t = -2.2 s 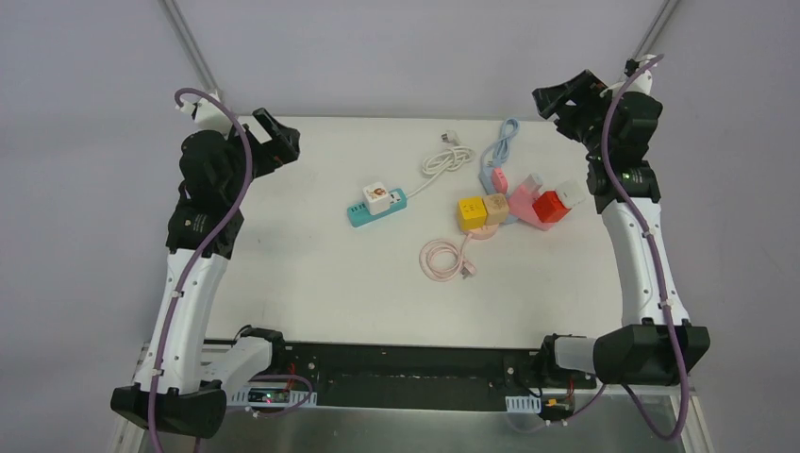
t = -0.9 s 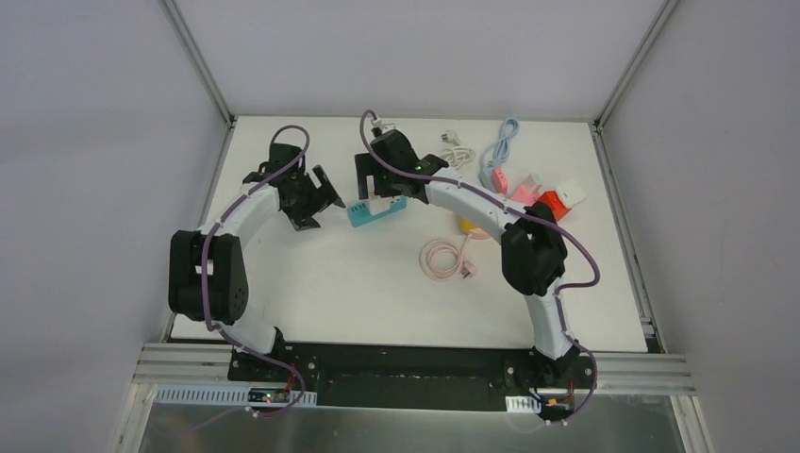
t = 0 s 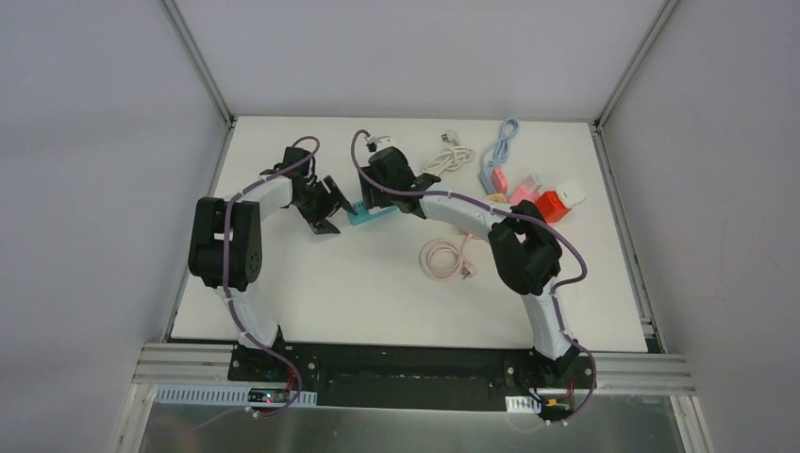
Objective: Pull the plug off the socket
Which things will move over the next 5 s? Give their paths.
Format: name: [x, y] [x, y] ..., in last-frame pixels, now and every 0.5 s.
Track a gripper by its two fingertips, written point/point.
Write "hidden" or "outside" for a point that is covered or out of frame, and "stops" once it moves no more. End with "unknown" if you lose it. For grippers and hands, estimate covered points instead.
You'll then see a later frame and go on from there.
white cube plug: [376, 198] [376, 198] [376, 198] hidden hidden hidden hidden [395, 155] [382, 175] stops
robot's left gripper: [343, 229]/[358, 213] [344, 227]/[357, 213] [347, 225]/[356, 215] [347, 229]/[359, 217] [350, 232]/[360, 220] [350, 236]/[359, 225] [347, 237]/[357, 227] [334, 223]/[359, 202] [316, 203]/[343, 183] [299, 206]/[330, 189] [293, 198]/[325, 183]
robot's right gripper: [365, 198]/[385, 193] [358, 190]/[386, 185] [365, 200]/[384, 194] [368, 200]/[387, 196] [370, 202]/[389, 197] [368, 205]/[387, 199] [368, 199]/[387, 192] [389, 143]/[407, 148] [375, 164]/[389, 172] [371, 165]/[392, 176] [385, 144]/[413, 152]

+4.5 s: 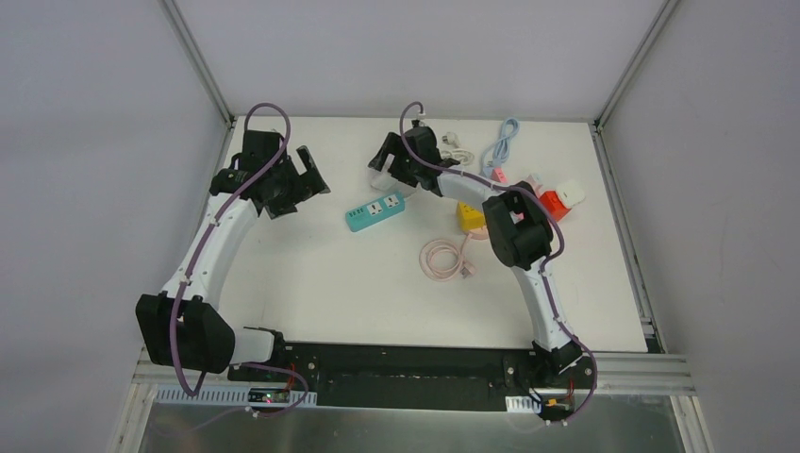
yellow cube plug: [471, 213] [471, 213] [471, 213] [471, 213] [471, 213] [471, 213] [471, 213] [470, 215] [464, 220] [458, 222] [455, 221]
beige cube plug: hidden [495, 208] [495, 208] [495, 208] [496, 208] [496, 208] [496, 209] [493, 209] [485, 208] [475, 206] [471, 206]
round pink socket with cord: [482, 222] [482, 222] [482, 222] [482, 222] [482, 222] [482, 222] [482, 222] [479, 223] [471, 226] [462, 226] [459, 226]
robot's left gripper: [298, 206]/[329, 189] [293, 195]/[325, 180] [349, 180]/[375, 171] [420, 200]/[448, 197] [456, 182]/[474, 203] [469, 189]/[485, 212] [464, 198]/[481, 220] [466, 206]/[480, 224] [455, 216]/[467, 230] [447, 214]/[461, 227] [442, 213]/[456, 226]
robot's right gripper: [371, 163]/[393, 174] [389, 140]/[417, 149] [480, 148]/[511, 166] [505, 185]/[530, 204] [497, 196]/[513, 212] [497, 202]/[509, 212] [496, 203]/[506, 212] [492, 204]/[501, 212] [480, 210]/[488, 217] [474, 209]/[483, 215] [469, 206]/[477, 210]

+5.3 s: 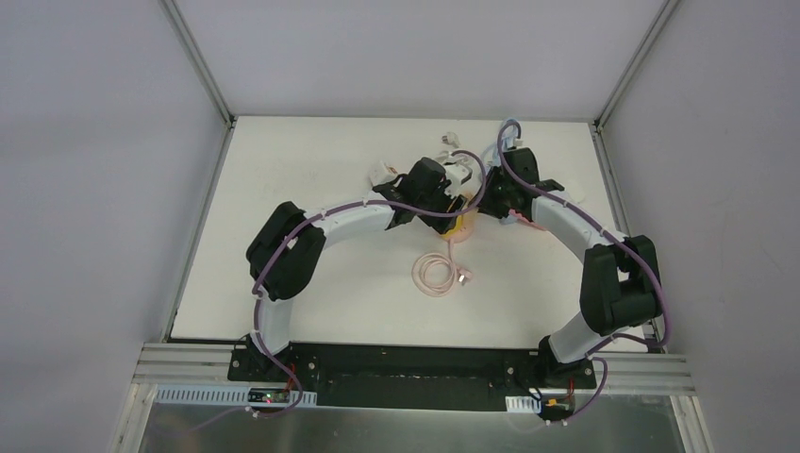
yellow cube plug: [452, 220] [451, 222] [450, 222] [444, 224] [443, 226] [443, 228] [441, 229] [440, 229] [440, 229] [440, 228] [430, 210]
robot's left gripper: [443, 212]/[457, 224] [441, 213]/[454, 227] [440, 214]/[454, 227] [440, 215]/[452, 230] [438, 216]/[452, 229] [437, 219]/[450, 233] [435, 219]/[448, 233] [434, 219]/[448, 233] [433, 219]/[446, 232] [432, 220]/[444, 235] [434, 200]/[449, 209]
robot's right gripper: [471, 205]/[478, 209] [471, 206]/[479, 210] [469, 207]/[476, 211] [467, 208]/[475, 212] [464, 208]/[474, 212] [460, 214]/[471, 219] [455, 221]/[466, 224] [456, 221]/[465, 224] [455, 220]/[462, 223] [454, 222]/[461, 225] [458, 216]/[465, 219]

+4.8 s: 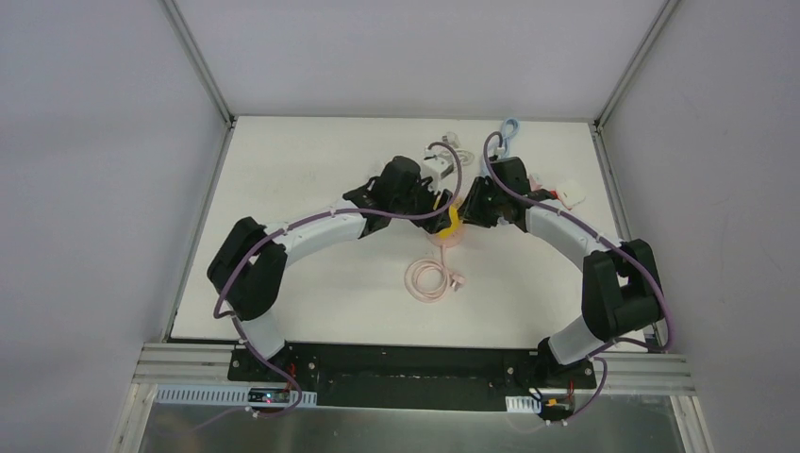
yellow cube plug: [444, 220] [402, 187] [320, 196] [319, 207] [307, 199] stops
beige cube plug: [458, 210] [456, 211] [457, 213] [458, 213] [458, 210] [458, 210] [459, 213] [457, 215] [441, 220] stops
round pink socket with cord: [445, 229] [445, 227] [445, 226] [445, 226] [445, 226] [445, 226] [445, 226] [444, 226] [427, 228] [422, 229] [421, 229]
robot's left gripper: [437, 209]/[451, 220] [390, 178]/[408, 185] [312, 200]/[327, 188] [313, 210]/[327, 196] [299, 201]/[318, 186] [284, 181]/[310, 168] [268, 159]/[300, 146] [351, 185]/[377, 187] [371, 203]/[395, 199] [389, 217]/[407, 210] [395, 222]/[412, 215]
robot's right gripper: [456, 219]/[463, 221] [457, 214]/[469, 219] [452, 199]/[475, 209] [456, 197]/[480, 209] [455, 190]/[484, 204] [453, 187]/[484, 196] [444, 213]/[474, 214] [446, 217]/[471, 213] [432, 215]/[455, 216] [428, 211]/[460, 212] [424, 213]/[443, 210]

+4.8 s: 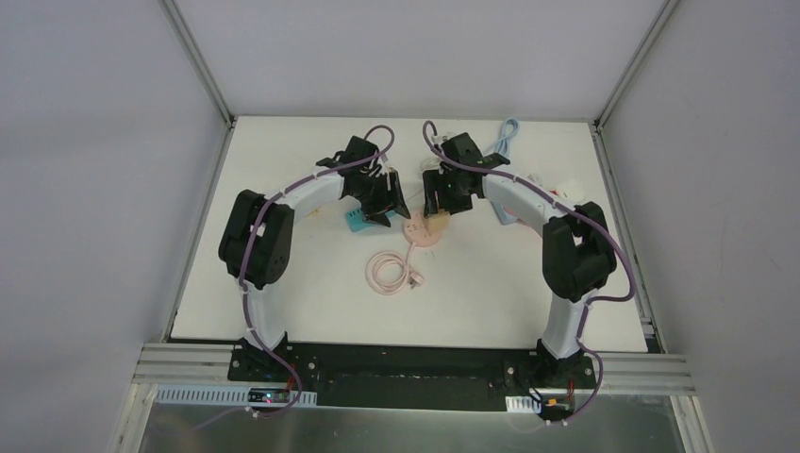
robot's left gripper: [395, 222]/[412, 215] [399, 228]/[415, 223] [398, 231]/[410, 228] [397, 232]/[408, 229] [397, 234]/[406, 231] [397, 235]/[404, 233] stops

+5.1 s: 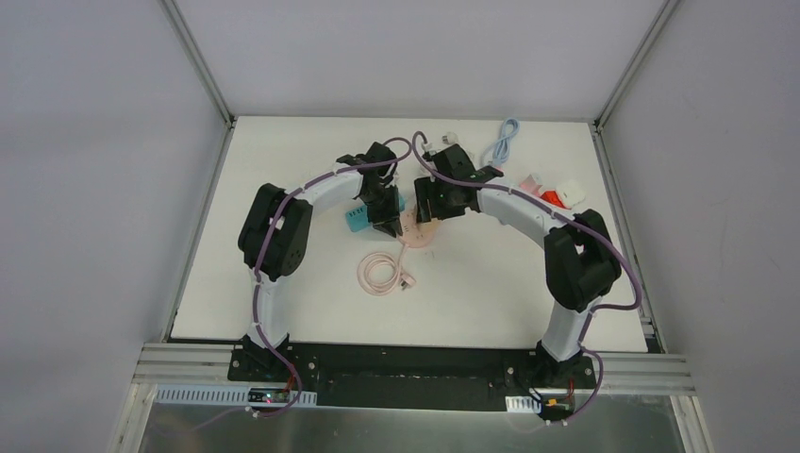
beige cube plug: [428, 218] [425, 219] [425, 219] [435, 220] [427, 218] [432, 218] [439, 218] [432, 215] [428, 216] [435, 204] [444, 198]
robot's right gripper: [419, 219]/[438, 216] [418, 221]/[437, 217] [417, 220]/[436, 215] [426, 216]/[445, 217] [419, 216]/[439, 214] [422, 216]/[441, 216] [431, 212]/[449, 216] [421, 213]/[441, 211] [419, 216]/[439, 212] [428, 200]/[447, 203] [437, 190]/[454, 199]

